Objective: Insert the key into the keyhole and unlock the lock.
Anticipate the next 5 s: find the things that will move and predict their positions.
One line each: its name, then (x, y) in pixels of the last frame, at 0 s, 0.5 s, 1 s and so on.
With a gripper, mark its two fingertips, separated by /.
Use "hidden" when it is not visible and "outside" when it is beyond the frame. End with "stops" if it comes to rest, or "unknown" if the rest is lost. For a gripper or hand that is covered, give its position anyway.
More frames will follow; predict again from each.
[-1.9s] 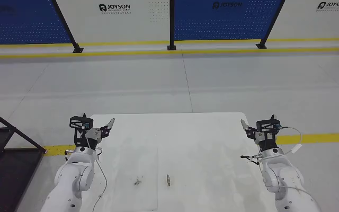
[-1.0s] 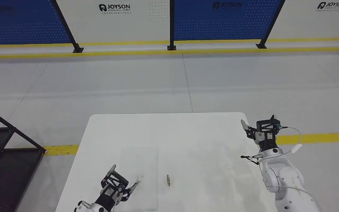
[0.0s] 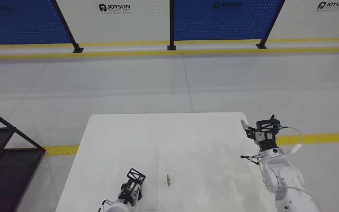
small silver key: hidden hidden hidden hidden (130, 174) (128, 173) (127, 173) (128, 172) (131, 167) (133, 161) (136, 161)
brass padlock: (168, 180) (168, 180) (168, 180) (168, 180) (168, 180) (168, 180) (168, 180) (169, 179) (171, 172) (174, 164) (173, 163)
robot's left gripper: (131, 178)/(143, 186) (135, 178)/(142, 183) (137, 179)/(137, 180) (137, 174)/(137, 174) (129, 173)/(129, 173) (126, 172)/(126, 172) (126, 172)/(126, 172) (126, 172)/(126, 172) (127, 169)/(127, 169) (131, 160)/(131, 160) (131, 160)/(132, 160)
robot's right gripper: (240, 122)/(274, 118) (240, 122)/(274, 118) (240, 122)/(274, 118) (240, 122)/(274, 118) (233, 126)/(266, 121) (174, 189)/(197, 165) (161, 196)/(182, 174) (161, 186)/(173, 174) (166, 168)/(166, 168) (171, 162)/(171, 161) (170, 161)/(170, 161)

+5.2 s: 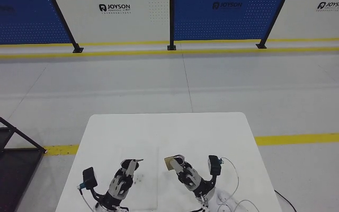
small silver key: (137, 161) (143, 169) (149, 170) (152, 169) (153, 167) (153, 166) (154, 166) (153, 168) (154, 168) stops
brass padlock: (173, 162) (169, 163) (168, 163) (168, 163) (168, 163) (169, 163) (169, 163) (168, 163) (167, 163) stops
robot's left gripper: (135, 160)/(135, 160) (138, 169)/(137, 169) (146, 171)/(146, 171) (150, 168)/(150, 168) (151, 165)/(151, 166) (150, 165)/(150, 165) (151, 166)/(151, 166) (150, 167)/(151, 167) (152, 166)/(152, 167) (152, 166)/(152, 167) (153, 164)/(154, 170)
robot's right gripper: (171, 159)/(171, 159) (167, 159)/(167, 158) (166, 160)/(166, 159) (166, 160)/(166, 159) (166, 160)/(166, 159) (166, 160)/(166, 159) (166, 160)/(166, 159) (166, 160)/(166, 159) (166, 160)/(166, 159) (163, 159)/(163, 159) (163, 160)/(163, 160)

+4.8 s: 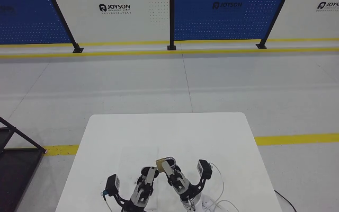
small silver key: (157, 168) (156, 167) (156, 169) (157, 169) (157, 170) (157, 170) (158, 172) (158, 174) (158, 175) (157, 176) (157, 178)
brass padlock: (165, 164) (167, 164) (167, 165) (166, 165) (166, 166) (165, 166) (166, 167) (166, 168) (165, 169) (165, 171) (164, 172)
robot's left gripper: (153, 167)/(154, 167) (151, 164)/(153, 172) (152, 168)/(154, 172) (155, 170)/(155, 170) (153, 168)/(156, 174) (154, 171)/(155, 171) (155, 173)/(155, 173) (156, 176)/(156, 176) (153, 171)/(158, 177) (145, 175)/(148, 184) (154, 174)/(157, 184)
robot's right gripper: (162, 161)/(162, 160) (165, 160)/(165, 159) (164, 161)/(164, 161) (162, 162)/(162, 162) (162, 162)/(162, 162) (162, 162)/(162, 162) (162, 164)/(162, 163) (163, 164)/(163, 163) (163, 165)/(163, 165) (164, 168)/(164, 167) (161, 169)/(161, 168)

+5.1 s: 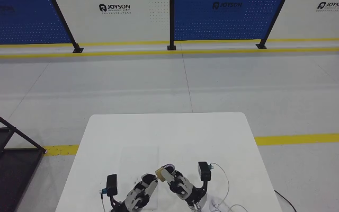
small silver key: (157, 178) (158, 178) (157, 178) (156, 179) (156, 178) (155, 178) (157, 174) (142, 187) stops
brass padlock: (164, 173) (164, 172) (164, 173) (164, 173) (164, 173) (164, 173) (168, 172) (149, 182) (143, 182) (143, 181) (145, 181)
robot's left gripper: (154, 175)/(157, 183) (157, 179)/(157, 179) (156, 179)/(156, 179) (155, 179)/(156, 179) (154, 178)/(155, 178) (154, 178)/(155, 178) (137, 173)/(156, 186) (114, 174)/(132, 205) (113, 177)/(126, 204) (113, 177)/(126, 204) (111, 171)/(123, 196)
robot's right gripper: (161, 169)/(161, 169) (161, 169)/(161, 168) (161, 170)/(161, 169) (160, 170)/(160, 170) (159, 171)/(160, 170) (159, 171)/(159, 171) (163, 169)/(163, 168) (145, 181)/(145, 181) (135, 190)/(135, 190) (129, 193)/(146, 178) (135, 187)/(153, 170)

